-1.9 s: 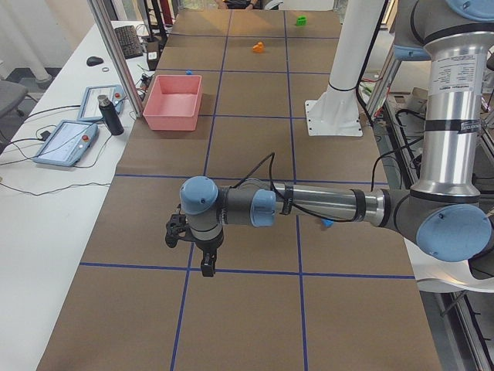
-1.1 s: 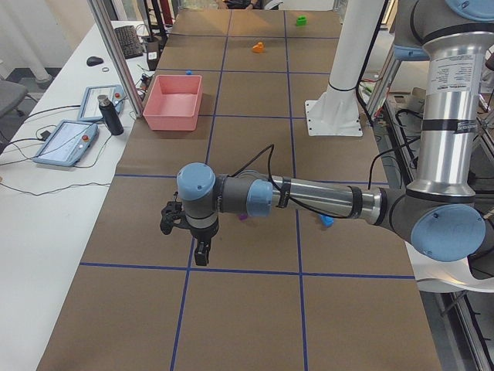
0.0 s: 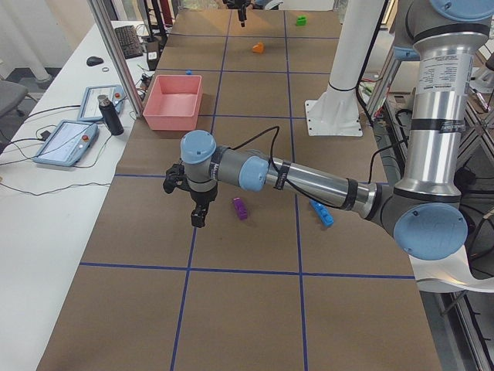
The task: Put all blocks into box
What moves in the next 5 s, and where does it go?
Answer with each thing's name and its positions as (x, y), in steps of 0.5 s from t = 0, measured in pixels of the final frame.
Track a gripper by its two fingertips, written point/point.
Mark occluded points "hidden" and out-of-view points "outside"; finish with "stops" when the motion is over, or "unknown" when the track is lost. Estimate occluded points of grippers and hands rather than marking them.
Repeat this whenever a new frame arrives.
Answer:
orange block: (258, 47) (258, 47) (258, 47) (258, 47) (258, 47) (258, 47) (250, 39) (240, 29) (230, 19) (222, 17) (217, 18)
robot's left gripper: (202, 225)/(212, 202) (200, 220)/(210, 197) (199, 219)/(209, 196) (198, 218)/(208, 195) (198, 217)/(208, 195) (196, 214)/(206, 192) (195, 212)/(205, 190) (201, 199)/(214, 180) (223, 203)/(238, 188) (236, 207)/(251, 194) (232, 211)/(248, 199)
robot's right gripper: (244, 28)/(245, 22) (253, 40)/(254, 33) (257, 46)/(258, 39) (259, 49)/(260, 42) (257, 52)/(258, 44) (258, 52)/(259, 47) (256, 48)/(257, 45) (243, 30)/(244, 27) (227, 21)/(228, 19) (218, 19)/(219, 17) (217, 23)/(217, 21)

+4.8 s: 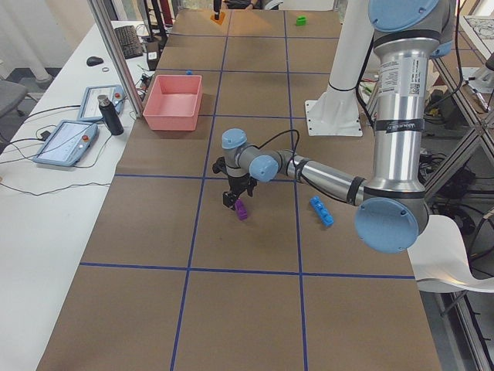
orange block: (218, 18) (217, 19) (217, 19) (214, 22) (207, 28) (200, 34) hidden hidden hidden hidden (188, 100)
purple block: (240, 208) (241, 208) (241, 208) (241, 204) (240, 190) (239, 176) (226, 152) (209, 126) (195, 114) (182, 104) (169, 94)
robot's left gripper: (233, 210)/(249, 197) (232, 213)/(248, 202) (232, 218)/(247, 206) (246, 210)/(253, 204) (254, 194)/(259, 189) (240, 176)/(245, 170) (226, 156)/(229, 149) (207, 121)/(209, 114) (180, 101)/(181, 94) (172, 90)/(173, 84) (174, 96)/(174, 90)
robot's right gripper: (217, 21)/(218, 20) (216, 23)/(217, 22) (215, 23)/(216, 21) (215, 23)/(216, 21) (214, 25)/(215, 24) (196, 40)/(197, 38) (181, 70)/(181, 67) (180, 82)/(180, 77) (178, 69)/(178, 62) (185, 62)/(184, 55) (188, 68)/(188, 60)

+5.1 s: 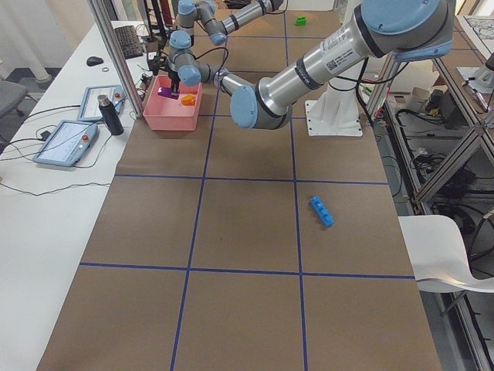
purple block: (168, 93) (173, 105) (175, 111) (176, 113) stops
small blue block: hidden hidden hidden hidden hidden hidden (174, 78) (170, 87) (168, 92) stops
robot's left gripper: (174, 97)/(174, 91) (176, 99)/(177, 94) (176, 100)/(178, 86) (176, 98)/(178, 83) (176, 96)/(178, 81) (179, 108)/(181, 92) (199, 134)/(204, 119) (230, 163)/(235, 147) (269, 184)/(276, 169) (290, 193)/(302, 180) (306, 199)/(319, 186)
robot's right gripper: (188, 69)/(188, 61) (189, 77)/(188, 68) (190, 81)/(190, 72) (191, 81)/(191, 75) (187, 75)/(187, 72) (176, 63)/(177, 61) (174, 77)/(175, 74) (174, 82)/(176, 75) (180, 71)/(183, 63) (196, 55)/(199, 47) (211, 49)/(212, 40)

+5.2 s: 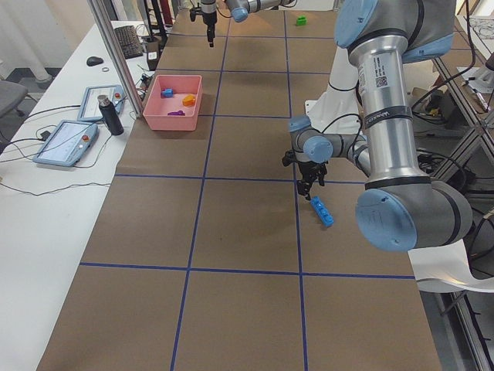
long blue block: (322, 211) (322, 211) (322, 211) (323, 211) (324, 210) (324, 209) (316, 189) (307, 170) (294, 150) (272, 127) (251, 104)
robot's left gripper: (309, 201)/(323, 188) (313, 205)/(327, 192) (314, 210)/(327, 197) (316, 212)/(329, 200) (315, 213)/(327, 201) (320, 210)/(325, 205) (326, 199)/(330, 194) (315, 177)/(318, 171) (286, 151)/(288, 145) (260, 125)/(263, 119) (240, 102)/(243, 95)
robot's right gripper: (214, 47)/(215, 38) (225, 42)/(226, 34) (239, 35)/(238, 27) (247, 30)/(246, 22) (254, 24)/(251, 16) (258, 20)/(255, 12) (265, 17)/(262, 10) (279, 18)/(276, 11) (291, 18)/(286, 13) (299, 19)/(295, 14) (301, 21)/(297, 17)

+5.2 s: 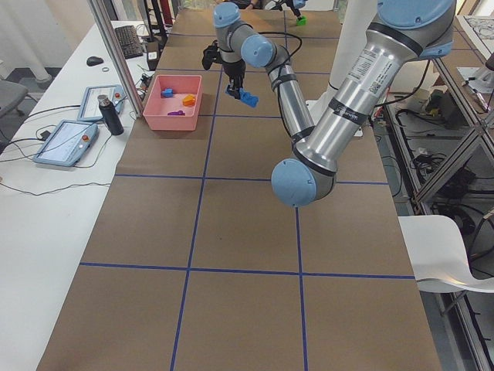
long blue block: (242, 95) (242, 95) (242, 95) (237, 93) (218, 86) (199, 78) (183, 75) (175, 83) (177, 91) (180, 98) (182, 103)
green block: (301, 21) (301, 21) (301, 21) (300, 19) (297, 13) (293, 6) (291, 2) hidden hidden hidden (204, 10)
robot's left gripper: (238, 99)/(240, 92) (237, 98)/(239, 92) (237, 98)/(239, 92) (235, 97)/(238, 90) (218, 79)/(220, 73) (195, 75)/(196, 69) (178, 78)/(180, 72) (172, 87)/(173, 81) (176, 92)/(179, 78) (172, 100)/(175, 85) (170, 122)/(176, 109)
robot's right gripper: (301, 22)/(297, 17) (300, 23)/(296, 18) (300, 23)/(296, 19) (302, 23)/(300, 20) (302, 23)/(301, 22) (299, 20)/(298, 19) outside outside outside outside (195, 32)/(194, 29)

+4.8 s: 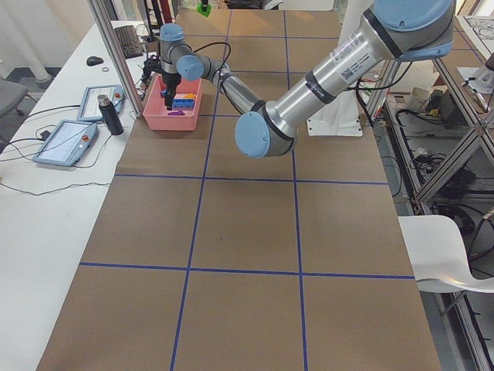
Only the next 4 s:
green block: (204, 10) hidden hidden (178, 89) stops
robot's left gripper: (170, 112)/(174, 98) (174, 138)/(182, 124) (185, 159)/(197, 146) (189, 167)/(198, 152) (180, 190)/(192, 173) (188, 218)/(200, 198) (196, 252)/(207, 227) (202, 275)/(211, 248) (202, 273)/(211, 246)
robot's right gripper: (203, 15)/(202, 12) (187, 51)/(186, 49) (181, 69)/(181, 65) (176, 60)/(178, 53) (187, 33)/(189, 26) (219, 18)/(219, 12) (241, 12)/(240, 6) (246, 8)/(246, 3) (247, 8)/(248, 3)

